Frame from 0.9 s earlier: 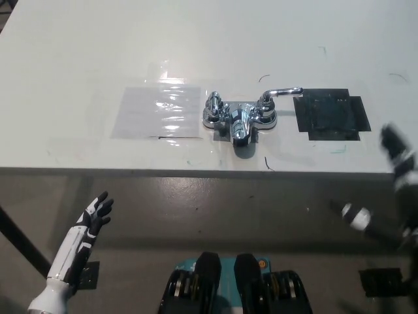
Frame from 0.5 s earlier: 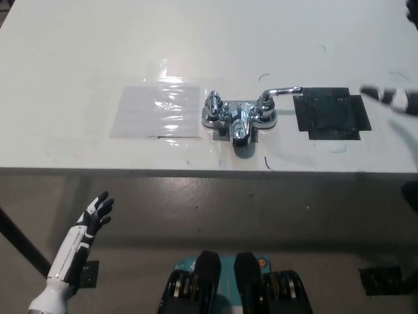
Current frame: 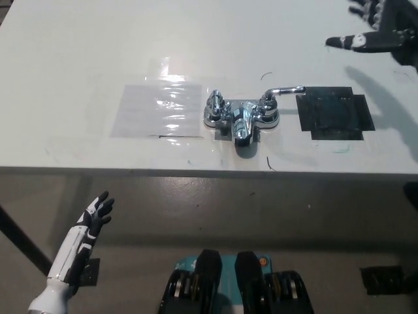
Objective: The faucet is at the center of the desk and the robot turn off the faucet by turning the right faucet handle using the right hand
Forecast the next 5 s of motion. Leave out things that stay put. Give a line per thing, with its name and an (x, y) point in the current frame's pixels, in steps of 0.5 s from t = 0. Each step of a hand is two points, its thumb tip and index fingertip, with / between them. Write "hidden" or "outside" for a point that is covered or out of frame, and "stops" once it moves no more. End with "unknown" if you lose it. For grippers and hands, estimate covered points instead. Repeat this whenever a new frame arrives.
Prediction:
chrome faucet lever handle: (279, 96) (279, 96) (279, 96) (279, 96) (279, 96) (279, 96) (277, 96) (269, 96) (263, 98) (259, 100) (256, 103)
left robot hand: (110, 218)/(107, 192) (118, 215)/(115, 190) (119, 215)/(117, 189) (121, 215)/(118, 190) stops
right robot hand: (327, 42)/(353, 0) (293, 69)/(305, 26) (268, 81)/(279, 39) (258, 86)/(269, 44) (260, 93)/(270, 51) (262, 103)/(273, 61) (262, 108)/(272, 68) (254, 106)/(263, 68) (246, 112)/(256, 69) (236, 118)/(257, 71) (222, 112)/(261, 68)

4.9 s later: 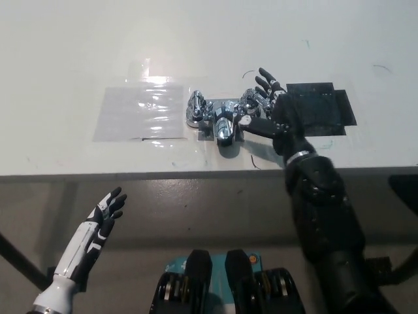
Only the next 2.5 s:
chrome faucet lever handle: (255, 103) (257, 104) (255, 103) (263, 103) stops
right robot hand: (224, 114)/(260, 69) (213, 103)/(266, 65) (201, 103)/(262, 65) (260, 35)/(351, 18) (316, 53)/(405, 51) (332, 159)/(396, 113)

